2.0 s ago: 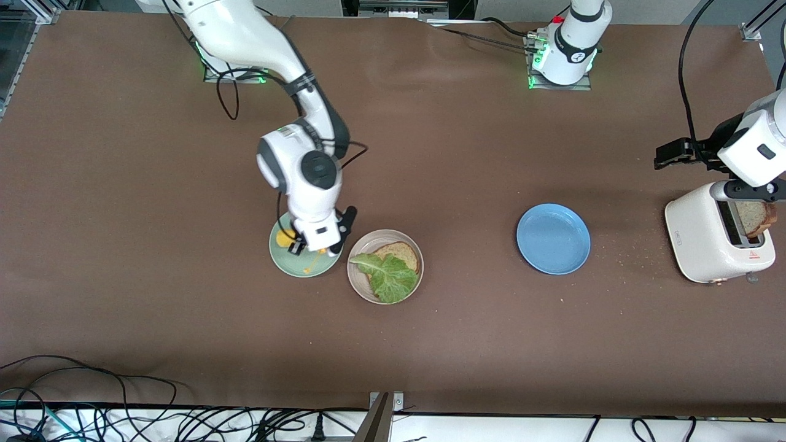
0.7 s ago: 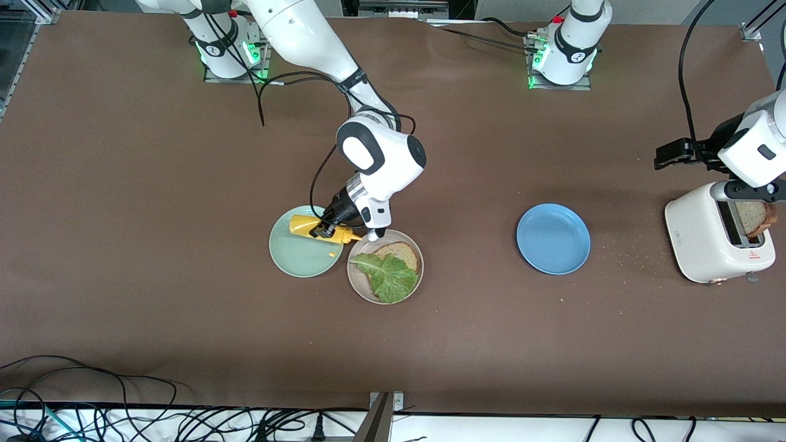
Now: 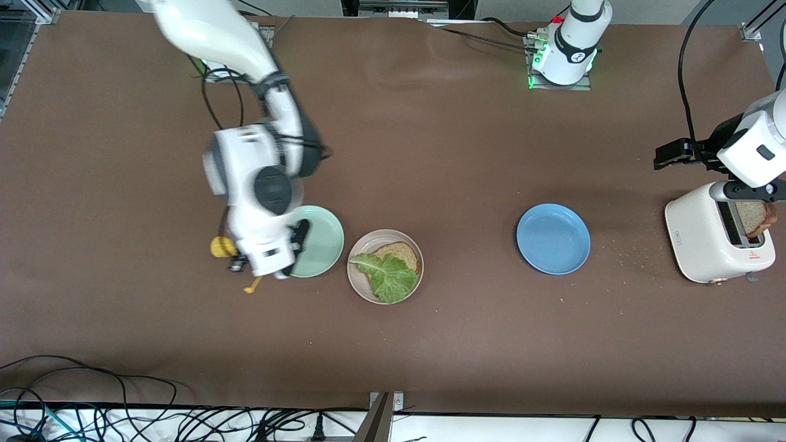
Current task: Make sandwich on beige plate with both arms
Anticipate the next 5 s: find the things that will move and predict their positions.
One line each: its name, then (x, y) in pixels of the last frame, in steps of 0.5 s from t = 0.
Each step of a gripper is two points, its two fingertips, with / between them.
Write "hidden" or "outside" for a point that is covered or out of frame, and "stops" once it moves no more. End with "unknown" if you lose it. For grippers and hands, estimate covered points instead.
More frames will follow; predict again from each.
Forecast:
yellow mustard bottle: (226, 247) (171, 257) (173, 244) (175, 230) (177, 219) stops
robot's left gripper: (657, 164)/(705, 165) (655, 162)/(703, 162) (649, 168)/(696, 167) (651, 170)/(697, 168) (669, 171)/(717, 168) (720, 170)/(773, 168) (749, 190)/outside (746, 197)/outside (757, 197)/(780, 196) (764, 198)/(769, 198) (779, 196)/(783, 196)
robot's right gripper: (240, 256)/(243, 251) (174, 253)/(175, 247) (179, 228)/(180, 223) (180, 218)/(180, 213) (189, 221)/(189, 216) (190, 223)/(191, 218) (185, 236)/(187, 209) (159, 236)/(164, 205) (114, 238)/(119, 203) (92, 225)/(101, 195) (77, 202)/(100, 189)

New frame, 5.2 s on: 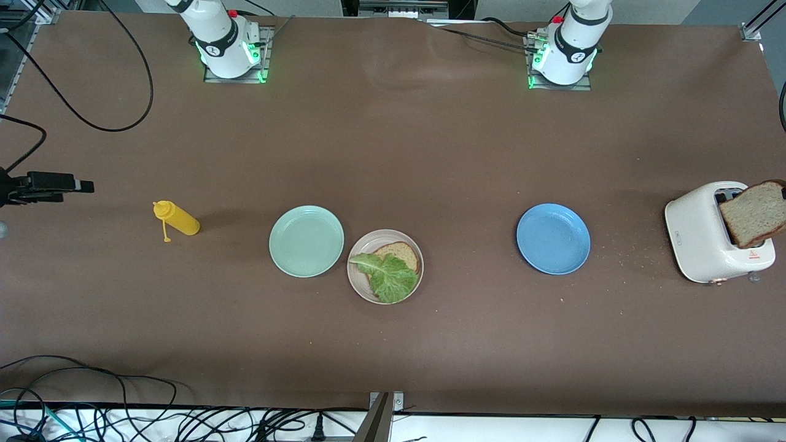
slice of bread: (754, 214) (711, 214) (603, 220) (501, 227) (459, 239) (433, 248) (407, 257) (391, 265) stops
robot's left gripper: (785, 194)/outside (736, 193)/(739, 193) (615, 204)/(617, 205) (529, 213)/(530, 214) (481, 228)/(481, 228) (453, 237)/(454, 237) (427, 245)/(428, 244) (407, 251)/(408, 251) (405, 252)/(406, 252) (408, 255)/(412, 257) (419, 256)/(430, 261)
robot's right gripper: (64, 196)/(92, 187) (29, 179)/(76, 176) (40, 175)/(86, 176) stops

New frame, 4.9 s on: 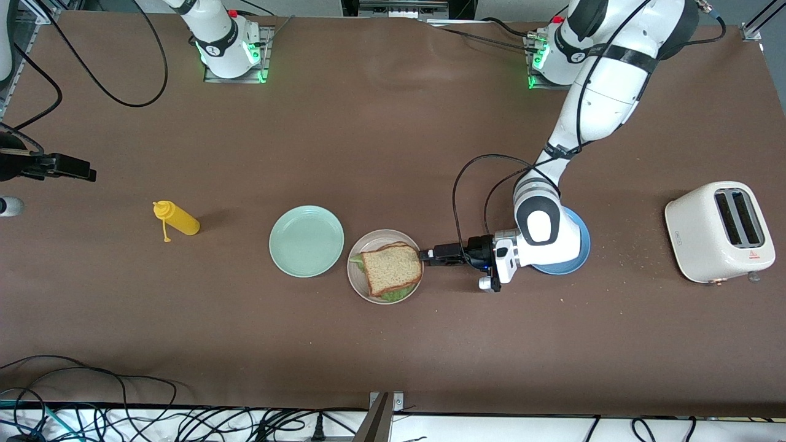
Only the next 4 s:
robot's left gripper: (418, 256)/(428, 261) (433, 262)/(445, 265) (484, 279)/(500, 277) (528, 264)/(557, 262) (579, 238)/(616, 239) (622, 213)/(664, 212) (654, 195)/(701, 192) (673, 169)/(724, 166) (672, 159)/(724, 162)

